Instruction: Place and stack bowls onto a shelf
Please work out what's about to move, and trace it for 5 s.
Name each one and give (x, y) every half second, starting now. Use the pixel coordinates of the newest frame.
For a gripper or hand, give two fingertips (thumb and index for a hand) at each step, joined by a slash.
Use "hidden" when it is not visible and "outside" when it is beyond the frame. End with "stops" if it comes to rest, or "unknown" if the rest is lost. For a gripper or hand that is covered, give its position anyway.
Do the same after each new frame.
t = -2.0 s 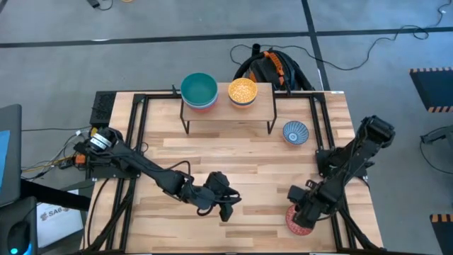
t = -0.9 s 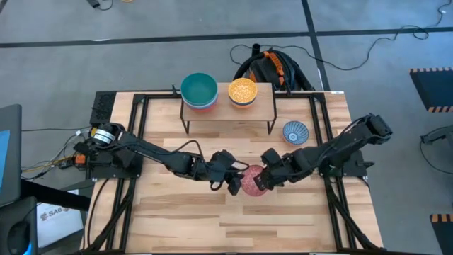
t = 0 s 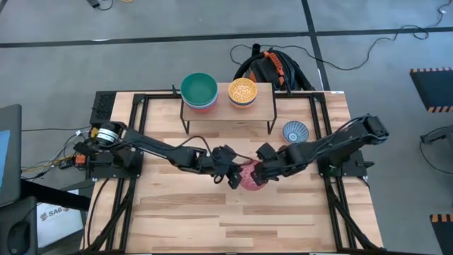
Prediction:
red patterned bowl: (253, 176) (244, 187) (246, 188) (248, 189) (248, 191) (239, 184) (241, 184) (245, 167) (245, 110) (238, 86) (240, 88)
robot's left gripper: (237, 167)/(239, 169) (227, 178)/(230, 181) (228, 181)/(230, 185) (232, 184)/(233, 186) (233, 181)/(234, 183) (230, 176)/(232, 178) (232, 175)/(232, 176) (236, 159)/(236, 159) (237, 100)/(237, 100) (229, 74)/(229, 74) (232, 76)/(232, 76)
robot's right gripper: (261, 167)/(262, 166) (253, 180)/(254, 179) (251, 180)/(252, 179) (253, 180)/(254, 178) (256, 184)/(257, 182) (253, 180)/(258, 174) (258, 182)/(263, 175) (271, 165)/(275, 160) (276, 151)/(280, 147) (275, 139)/(278, 136) (275, 132)/(279, 129)

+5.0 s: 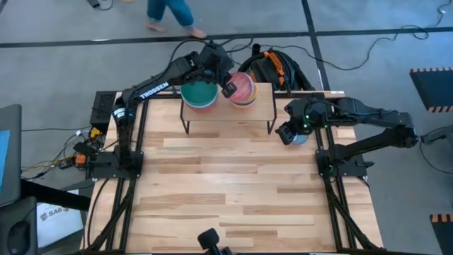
robot's left gripper: (232, 76)/(232, 76) (232, 76)/(232, 77) (228, 71)/(231, 75) (211, 67)/(215, 71) (206, 74)/(210, 78) (204, 75)/(209, 78) (205, 73)/(209, 77) (203, 75)/(207, 78) (202, 75)/(207, 78) (223, 72)/(227, 76) (226, 70)/(229, 74)
robot's right gripper: (275, 132)/(279, 129) (275, 132)/(279, 129) (265, 117)/(269, 114) (235, 82)/(238, 78) (225, 84)/(227, 79) (231, 82)/(234, 78) (231, 77)/(234, 72) (225, 87)/(227, 82) (233, 83)/(236, 77) (253, 84)/(257, 79) (261, 96)/(264, 92)

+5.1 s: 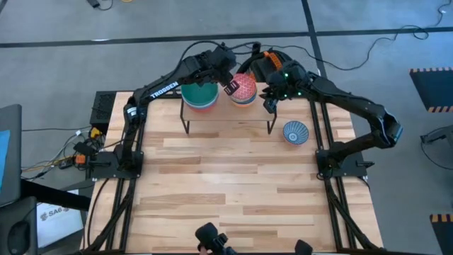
hand on the left: (210, 252)/(202, 247) (209, 247)/(202, 242) (207, 243)/(200, 237) (206, 239)/(198, 234) (207, 238)/(200, 233) (208, 238)/(201, 233) (208, 238)/(201, 233) (209, 237)/(202, 232) (210, 236)/(203, 231) outside outside
robot's left gripper: (225, 70)/(229, 74) (226, 70)/(229, 74) (220, 67)/(223, 71) (220, 67)/(222, 72) (223, 59)/(226, 63) (222, 60)/(225, 65) (222, 62)/(225, 66) (223, 63)/(226, 67) (224, 63)/(227, 67) (226, 59)/(229, 64) (237, 73)/(240, 77)
robot's right gripper: (259, 96)/(262, 91) (255, 100)/(258, 95) (255, 99)/(257, 94) (254, 98)/(257, 94) (256, 96)/(258, 92) (259, 89)/(262, 85) (258, 89)/(261, 84) (254, 93)/(257, 89) (255, 94)/(257, 90) (261, 92)/(265, 87) (283, 103)/(287, 100)

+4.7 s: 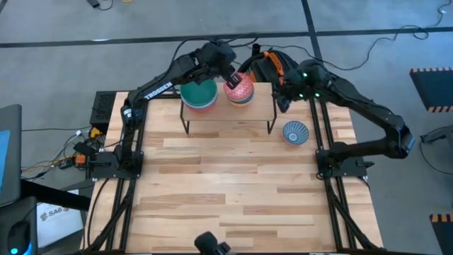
blue striped bowl: (296, 133) (296, 133) (296, 133) (296, 133) (295, 134) (292, 139) (281, 149) (261, 160) (252, 167) (249, 171) (247, 168)
robot's left gripper: (229, 61)/(233, 66) (243, 86)/(246, 91) (246, 124)/(249, 129) (236, 139)/(240, 144) (236, 141)/(240, 145) (235, 141)/(238, 145) (245, 152)/(248, 156) (247, 149)/(251, 153) (244, 158)/(246, 162) stops
robot's right gripper: (270, 95)/(274, 91) (292, 112)/(297, 109) (300, 137)/(305, 135) (305, 141)/(311, 140) (305, 137)/(310, 137) (305, 136)/(305, 136) (290, 147)/(291, 146) (273, 153)/(273, 152) (261, 155)/(261, 155) (260, 157)/(260, 156) (268, 154)/(271, 150)

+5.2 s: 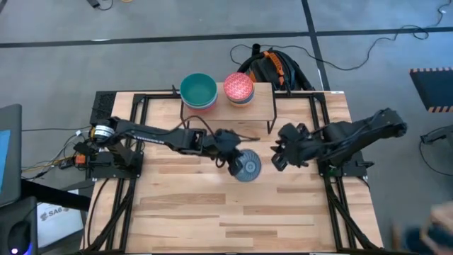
blue striped bowl: (246, 166) (246, 131) (246, 96) (236, 81) (236, 82) stops
robot's left gripper: (244, 154)/(244, 154) (243, 133)/(243, 133) (243, 88)/(243, 88) (229, 71)/(229, 71) (230, 74)/(230, 74) (229, 72)/(232, 75) (228, 56)/(231, 59) (227, 87)/(229, 89) (206, 108)/(206, 111) (209, 140)/(209, 140) (190, 143)/(190, 143)
robot's right gripper: (271, 148)/(276, 143) (276, 140)/(281, 134) (277, 142)/(281, 136) (281, 126)/(286, 121) (282, 119)/(286, 114) (282, 117)/(287, 112) (281, 107)/(285, 101) (276, 108)/(277, 104) (265, 107)/(265, 105) (284, 129)/(283, 129) (292, 137)/(292, 137)

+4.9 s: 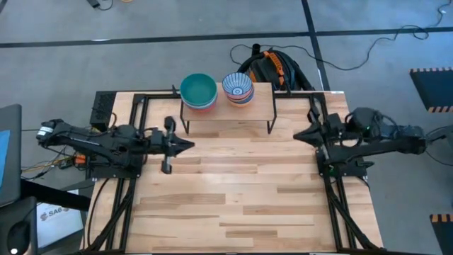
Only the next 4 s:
hand on the left: outside outside outside outside outside outside (13, 237)/(27, 227) (10, 227)/(26, 218) (8, 228)/(23, 219)
robot's left gripper: (195, 144)/(195, 144) (174, 146)/(174, 146) (174, 150)/(174, 150) (177, 151)/(177, 151) (178, 158)/(178, 158) stops
robot's right gripper: (294, 136)/(294, 136) (290, 143)/(290, 143) (287, 149)/(287, 148) (283, 151)/(283, 151) stops

